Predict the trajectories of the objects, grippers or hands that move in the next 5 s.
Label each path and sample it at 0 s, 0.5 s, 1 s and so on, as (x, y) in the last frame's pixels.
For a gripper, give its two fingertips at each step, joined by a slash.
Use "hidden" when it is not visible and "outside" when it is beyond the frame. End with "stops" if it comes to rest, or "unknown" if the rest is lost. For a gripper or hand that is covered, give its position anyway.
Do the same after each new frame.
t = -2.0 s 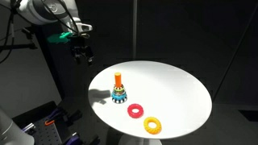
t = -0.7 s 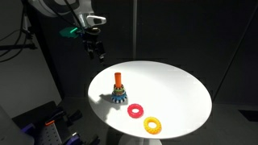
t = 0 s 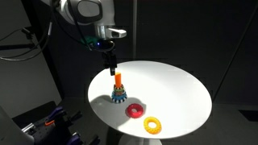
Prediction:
gripper: (112, 76)/(107, 69) (120, 85)/(117, 77) (129, 91)/(126, 82) (130, 91)/(127, 82) (129, 99)/(128, 89) (136, 111)/(135, 99) (146, 122)/(145, 108) (150, 126)/(148, 111) (150, 129)/(148, 115) (150, 132)/(147, 117) (150, 133)/(147, 118)

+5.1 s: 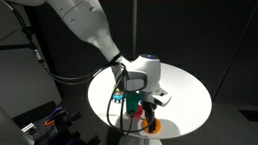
yellow-orange textured ring: (152, 125) (152, 125) (152, 125) (156, 126) (160, 127) stops
gripper: (150, 132)/(147, 118) (150, 132)/(147, 118) (150, 132)/(146, 118) (149, 134)/(147, 122) (150, 131)/(149, 127) (150, 128)/(149, 126) (151, 121)/(150, 117) (155, 129)/(152, 115) (156, 139)/(153, 121) (159, 141)/(156, 123) (163, 141)/(159, 124)

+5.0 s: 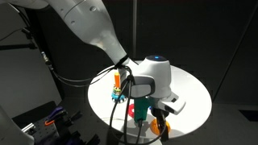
yellow-orange textured ring: (160, 127) (160, 127) (160, 127) (160, 127) (158, 127) (152, 125) (147, 122) (146, 121) (145, 121) (145, 120) (149, 111)
gripper: (163, 141)/(159, 124) (165, 142)/(161, 125) (165, 143)/(160, 126) (163, 143)/(159, 126) (161, 143)/(157, 126) (155, 140)/(152, 124) (149, 135)/(146, 120) (147, 135)/(145, 120) (146, 134)/(145, 123) (147, 129)/(146, 125) (150, 120)/(150, 117)

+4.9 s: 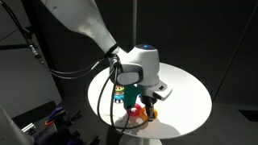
yellow-orange textured ring: (149, 114) (147, 97) (139, 83) (128, 74) (121, 70) (119, 70) (117, 70) stops
gripper: (150, 121)/(149, 118) (149, 104)/(148, 102) (142, 88)/(140, 86) (131, 78)/(130, 76) (125, 74)/(123, 73) (122, 74)/(120, 73) (121, 74)/(120, 73) (120, 74)/(119, 72) stops

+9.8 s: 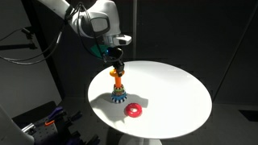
gripper: (120, 77)/(119, 75) (122, 78)/(117, 73) (122, 77)/(116, 71) (123, 77)/(117, 71) (123, 76)/(118, 70) (124, 75)/(118, 69) (123, 74)/(119, 68) (121, 74)/(118, 67) (120, 73)/(117, 65) stops

